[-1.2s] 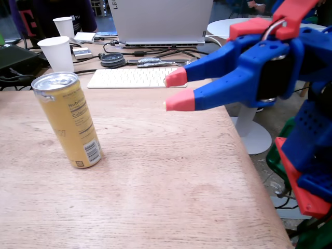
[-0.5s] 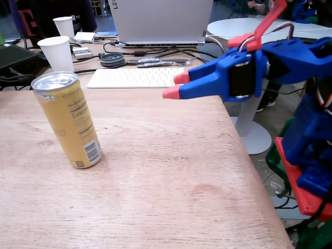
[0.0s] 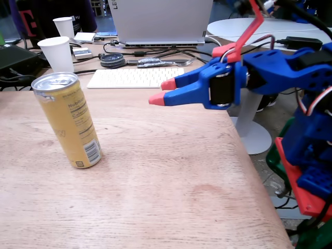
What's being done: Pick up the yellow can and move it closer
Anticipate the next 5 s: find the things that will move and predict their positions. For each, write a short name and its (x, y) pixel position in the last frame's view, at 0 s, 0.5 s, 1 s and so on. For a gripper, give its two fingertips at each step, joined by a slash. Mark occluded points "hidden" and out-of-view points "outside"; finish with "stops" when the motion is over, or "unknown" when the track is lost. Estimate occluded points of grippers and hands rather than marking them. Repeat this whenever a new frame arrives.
yellow can: (69, 121) (69, 121) (69, 121) (69, 121) (69, 121) (66, 122) (63, 122) (57, 124) (51, 126) (45, 129) (40, 131)
gripper: (155, 96)/(158, 94) (145, 95)/(148, 94) (136, 105)/(145, 102) (97, 110)/(117, 100) (64, 108)/(89, 99) (50, 104)/(76, 94) (30, 109)/(56, 98) (18, 113)/(41, 104) (14, 116)/(33, 108) (13, 116)/(31, 109) outside/(9, 111)

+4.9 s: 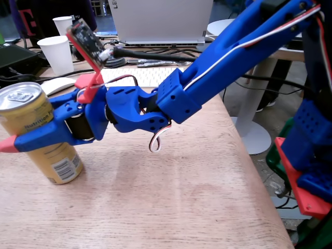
yellow can: (40, 133) (41, 121) (132, 103) (156, 102) (181, 112) (191, 133) stops
gripper: outside/(17, 111) outside/(9, 95) (95, 82)/(103, 77) (124, 89)/(127, 83) (150, 96)/(150, 89) (159, 119)/(160, 110) stops

